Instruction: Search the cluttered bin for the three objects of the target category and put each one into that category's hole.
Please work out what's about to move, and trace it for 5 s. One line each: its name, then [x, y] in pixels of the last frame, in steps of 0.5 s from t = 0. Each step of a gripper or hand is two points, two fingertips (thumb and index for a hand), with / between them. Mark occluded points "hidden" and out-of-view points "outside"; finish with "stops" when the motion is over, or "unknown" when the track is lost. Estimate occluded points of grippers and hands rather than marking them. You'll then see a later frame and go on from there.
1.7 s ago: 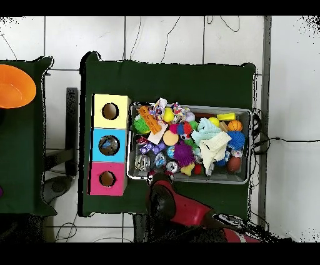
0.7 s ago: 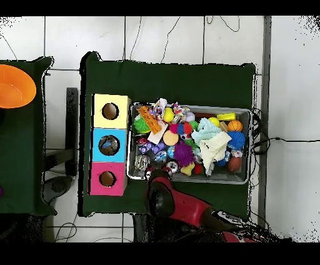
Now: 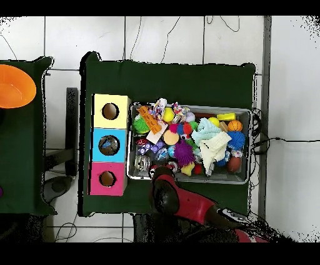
crushed blue and silver can: [162, 154] [160, 155] [160, 154] [162, 154] [162, 153] [164, 150] [164, 148] stops
gripper: [157, 161]/[166, 160] [161, 161]/[161, 161] [160, 162]/[160, 162] [156, 161]/[165, 160] [156, 160]/[165, 160] [159, 155]/[168, 155] [160, 154]/[167, 154] [164, 153]/[164, 153] [165, 153]/[165, 153] [166, 150]/[166, 150] [171, 142]/[171, 142]

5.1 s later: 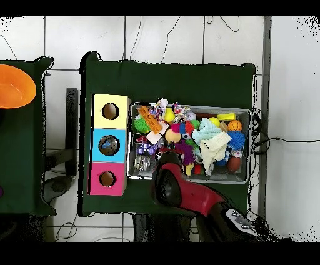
gripper: [171, 141]/[172, 141] [167, 140]/[177, 141] [164, 139]/[174, 139] [158, 136]/[168, 135] [151, 138]/[160, 136] [154, 140]/[163, 138] [160, 143]/[169, 140] stops

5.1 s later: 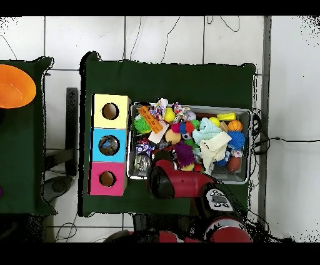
crushed blue and silver can: [163, 147] [163, 147] [162, 147] [162, 147] [162, 147] [163, 146] [163, 142] [159, 138] [147, 137] [134, 134] [126, 134]
gripper: [161, 144]/[170, 141] [160, 145]/[169, 142] [161, 145]/[167, 143] [164, 144]/[165, 144] [165, 144]/[166, 144] [169, 144]/[170, 143] [171, 137]/[172, 136] [164, 133]/[166, 133] [149, 133]/[151, 132] [137, 127]/[139, 126] [130, 127]/[132, 126]

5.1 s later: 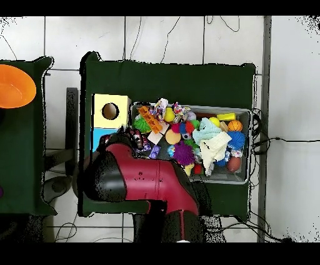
crushed blue and silver can: [125, 134] [123, 133] [122, 131] [120, 129] [117, 129] [115, 134] [115, 135] [114, 139] [112, 142] [111, 143] [109, 143]
multicoloured nesting cups: hidden hidden hidden hidden hidden [11, 21] [2, 34] hidden hidden hidden [0, 92]
human hand: outside outside outside outside [37, 27]/[35, 34] [14, 17]/[18, 24] [1, 49]/[1, 59] [0, 86]/[1, 94] [0, 92]/[1, 101] [0, 91]/[1, 103] [0, 85]/[2, 107]
gripper: [128, 128]/[130, 128] [127, 127]/[129, 127] [127, 122]/[128, 121] [124, 121]/[126, 121] [120, 123]/[122, 123] [118, 127]/[120, 127] [119, 128]/[121, 128] [120, 133]/[121, 133] [122, 141]/[123, 140] [119, 139]/[121, 139] [112, 142]/[114, 142]

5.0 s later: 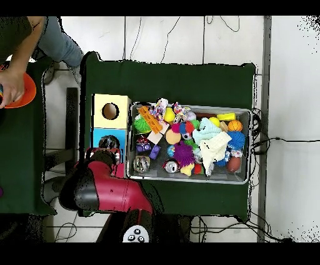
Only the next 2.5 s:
human hand: [0, 85]/[2, 107] [0, 85]/[1, 105] [0, 86]/[0, 101] [0, 86]/[0, 100] [0, 81]/[2, 107] [0, 80]/[3, 107]
gripper: [112, 142]/[114, 142] [114, 143]/[116, 143] [112, 143]/[122, 143] [113, 144]/[123, 144] [113, 148]/[123, 148] [119, 148]/[130, 148]

